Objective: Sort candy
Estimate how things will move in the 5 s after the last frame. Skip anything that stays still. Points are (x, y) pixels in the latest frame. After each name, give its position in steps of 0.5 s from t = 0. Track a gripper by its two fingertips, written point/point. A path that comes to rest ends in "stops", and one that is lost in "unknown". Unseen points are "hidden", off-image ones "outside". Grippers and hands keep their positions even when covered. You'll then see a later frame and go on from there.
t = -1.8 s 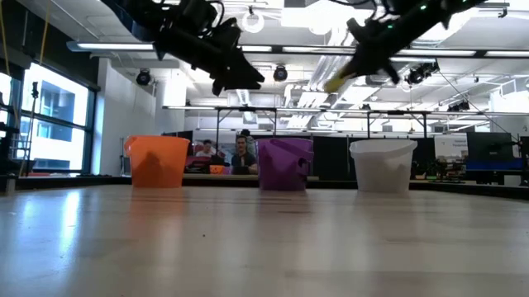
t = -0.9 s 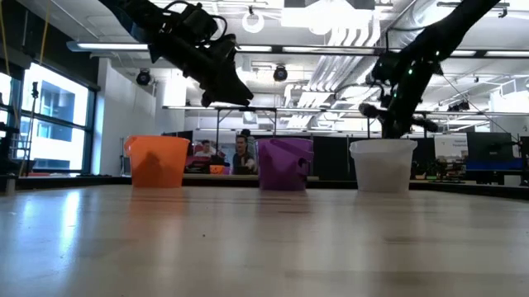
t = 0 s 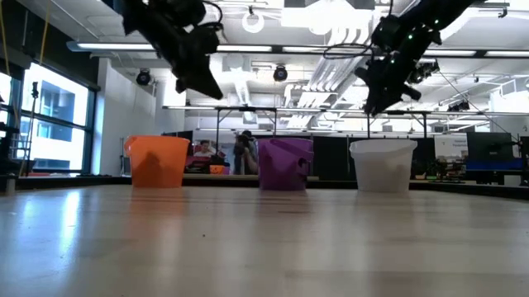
robot's left gripper: (222, 97)/(222, 97) (183, 87)/(183, 87) (96, 100)/(96, 100) outside outside outside outside outside outside outside (125, 130)/(125, 130)
robot's right gripper: (366, 115)/(373, 117) (359, 100)/(359, 100) (351, 86)/(351, 86) (347, 71)/(347, 71) (350, 58)/(350, 58) (345, 48)/(345, 48) (344, 47)/(344, 47) (344, 47)/(344, 47) (344, 46)/(344, 46) (345, 47)/(345, 47) (347, 61)/(347, 61)

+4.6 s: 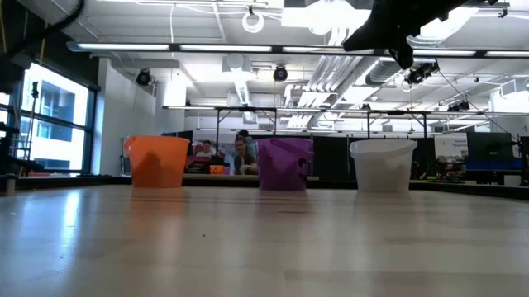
red candy packet: hidden hidden hidden (298, 134) (308, 130) (325, 154) (342, 188) (338, 183) (334, 179) (295, 126) hidden
white bucket: (384, 165) (384, 165) (384, 165) (384, 165) (384, 165) (384, 165) (385, 165) (392, 165) (400, 165) stops
robot's left gripper: outside (178, 118)/(178, 118) (263, 106)/(263, 106) (284, 134)/(284, 134) (282, 136)/(288, 133) (282, 127)/(284, 127) (293, 85)/(293, 85) (244, 73)/(244, 73) (216, 83)/(216, 83) stops
robot's right gripper: (345, 47)/(345, 47) (348, 65)/(348, 65) (351, 80)/(351, 80) (354, 85)/(354, 85) (354, 85)/(354, 85) (353, 84)/(353, 84) (348, 124)/(352, 126) (338, 184)/(350, 185) (340, 184)/(340, 184) (296, 118)/(296, 118) (280, 144)/(280, 144)

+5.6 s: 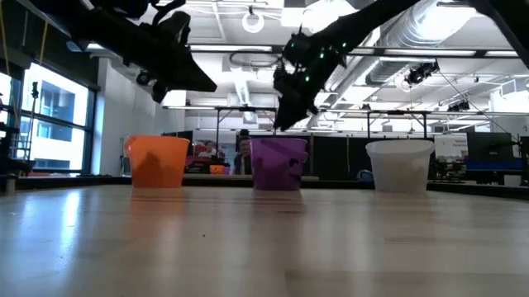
robot's left gripper: (216, 88)/(216, 88) (213, 65)/(213, 65) (191, 68)/(191, 68) (168, 92)/(168, 92) (153, 93)/(153, 93) (145, 81)/(145, 81) (145, 83)/(145, 83) stops
robot's right gripper: (275, 128)/(282, 131) (292, 93)/(292, 93) (353, 85)/(353, 85) (394, 98)/(394, 98) (408, 72)/(408, 72) (407, 77)/(407, 77) (403, 86)/(403, 86) stops

